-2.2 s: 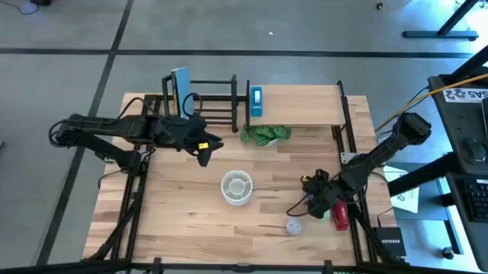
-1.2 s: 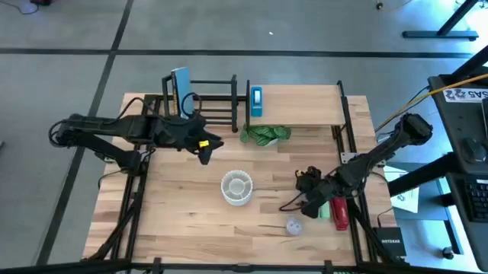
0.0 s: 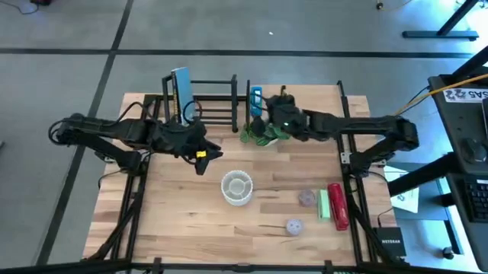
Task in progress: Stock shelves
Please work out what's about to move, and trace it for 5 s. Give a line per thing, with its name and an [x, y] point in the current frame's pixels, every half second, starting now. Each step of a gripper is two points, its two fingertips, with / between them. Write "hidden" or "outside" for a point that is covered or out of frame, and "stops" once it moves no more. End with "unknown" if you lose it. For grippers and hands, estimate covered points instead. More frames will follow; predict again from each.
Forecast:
right gripper: [253, 122]/[261, 110] [249, 117]/[262, 108] [250, 111]/[263, 106] [252, 109]/[264, 106] [254, 108]/[266, 106] [255, 107]/[266, 106] [253, 106]/[265, 106] [252, 106]/[264, 106] [252, 105]/[264, 106] stops

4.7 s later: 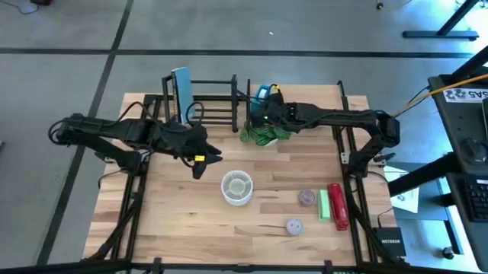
blue tape dispenser: [260, 99] [261, 96] [261, 92] [262, 89] [262, 89] [262, 90] [269, 100] [284, 126] [300, 152] [317, 160] [320, 165]
right gripper: [253, 104]/[265, 106] [255, 100]/[266, 100] [257, 97]/[267, 94] [258, 94]/[268, 88] [258, 95]/[268, 89] [258, 95]/[268, 89] [265, 105]/[275, 99] [281, 131]/[291, 124] [298, 157]/[306, 148] [312, 166]/[323, 159] [314, 168]/[326, 163]

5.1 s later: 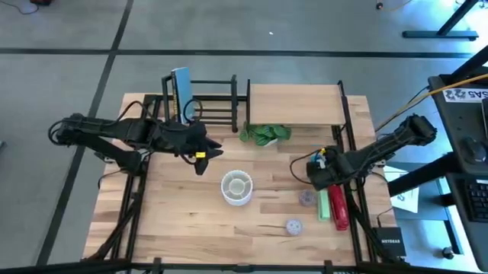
green potted plant: [265, 135] [265, 135] [265, 135] [265, 135] [265, 135] [265, 135] [269, 145] [274, 178] [278, 194] stops
left gripper: [223, 151]/[221, 145] [224, 151]/[222, 145] [225, 152]/[223, 147] [225, 152]/[223, 147] [225, 152]/[223, 147] [225, 152]/[223, 147] [225, 152]/[223, 147] [225, 154]/[223, 148] [223, 153]/[222, 147] [221, 146]/[219, 140] [218, 139]/[216, 133]
right gripper: [314, 169]/[326, 164] [300, 168]/[311, 156] [273, 163]/[281, 151] [263, 155]/[271, 142] [262, 145]/[269, 135] [264, 144]/[269, 135] [271, 154]/[277, 145] [279, 186]/[283, 177] [286, 200]/[289, 190] [289, 199]/[290, 187] [292, 198]/[291, 184]

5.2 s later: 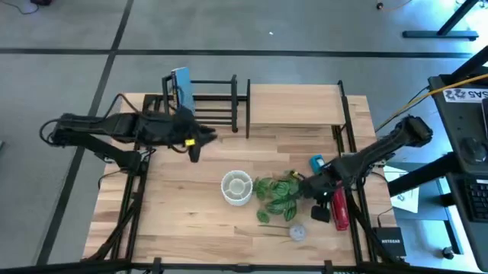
light blue and grey book: [183, 93] [183, 93] [183, 93] [183, 93] [184, 93] [188, 91] [211, 89] [220, 150] [185, 160] [186, 165] [186, 170]
left gripper: [217, 136]/[215, 130] [188, 87]/[186, 78] [197, 113]/[188, 111] [193, 112]/[184, 111] [191, 110]/[183, 110] [191, 107]/[187, 107] [202, 106]/[199, 104] [208, 158]/[206, 155] [181, 166]/[180, 162] stops
right gripper: [294, 197]/[292, 183] [305, 159]/[308, 139] [294, 129]/[298, 110] [292, 131]/[296, 110] [291, 132]/[295, 110] [291, 132]/[295, 110] [288, 129]/[291, 107] [278, 130]/[281, 108] [275, 134]/[276, 111] [275, 136]/[276, 113] [275, 138]/[276, 115]

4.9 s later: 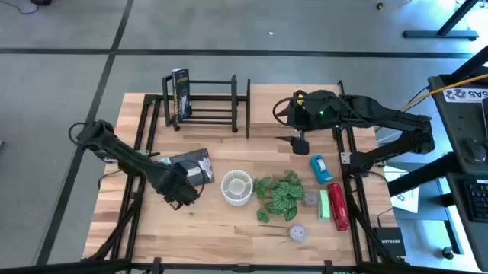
black Outsiders book: [181, 94] [181, 94] [181, 94] [181, 94] [181, 94] [193, 81] [194, 93] [211, 136] [212, 156] [208, 153] [203, 150]
left gripper: [182, 177]/[180, 172] [183, 140]/[178, 137] [185, 103]/[176, 101] [184, 81]/[176, 81] [182, 82]/[178, 82] [193, 69]/[188, 69] [181, 85]/[178, 81] [195, 141]/[193, 137] [195, 162]/[193, 158] [187, 158]/[185, 153] [179, 155]/[176, 149]
right gripper: [275, 138]/[276, 115] [275, 139]/[276, 116] [275, 140]/[275, 118] [274, 140]/[275, 119] [274, 140]/[275, 119] [274, 140]/[275, 119] [272, 137]/[271, 115] [270, 131]/[271, 109] [270, 129]/[271, 107] [251, 132]/[249, 114] [231, 135]/[227, 120]

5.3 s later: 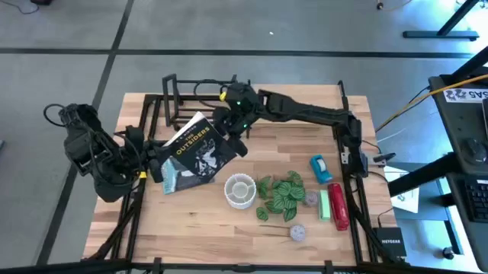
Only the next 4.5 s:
black Outsiders book: [201, 148] [203, 151] [206, 155] [208, 157] [203, 159] [187, 160] [192, 158] [195, 164] [194, 170] [194, 170]
left gripper: [175, 152]/[172, 147] [180, 152]/[177, 143] [185, 152]/[183, 139] [194, 156]/[192, 142] [190, 159]/[187, 151] [175, 163]/[174, 158] [177, 165]/[176, 161] [178, 170]/[176, 165] [175, 175]/[174, 171] [175, 176]/[173, 171]
right gripper: [220, 137]/[213, 124] [222, 144]/[215, 130] [225, 151]/[217, 136] [227, 154]/[219, 140] [223, 151]/[219, 139] [223, 148]/[222, 140] [223, 147]/[223, 140] [219, 149]/[220, 142] [212, 153]/[215, 146] [212, 154]/[215, 148]

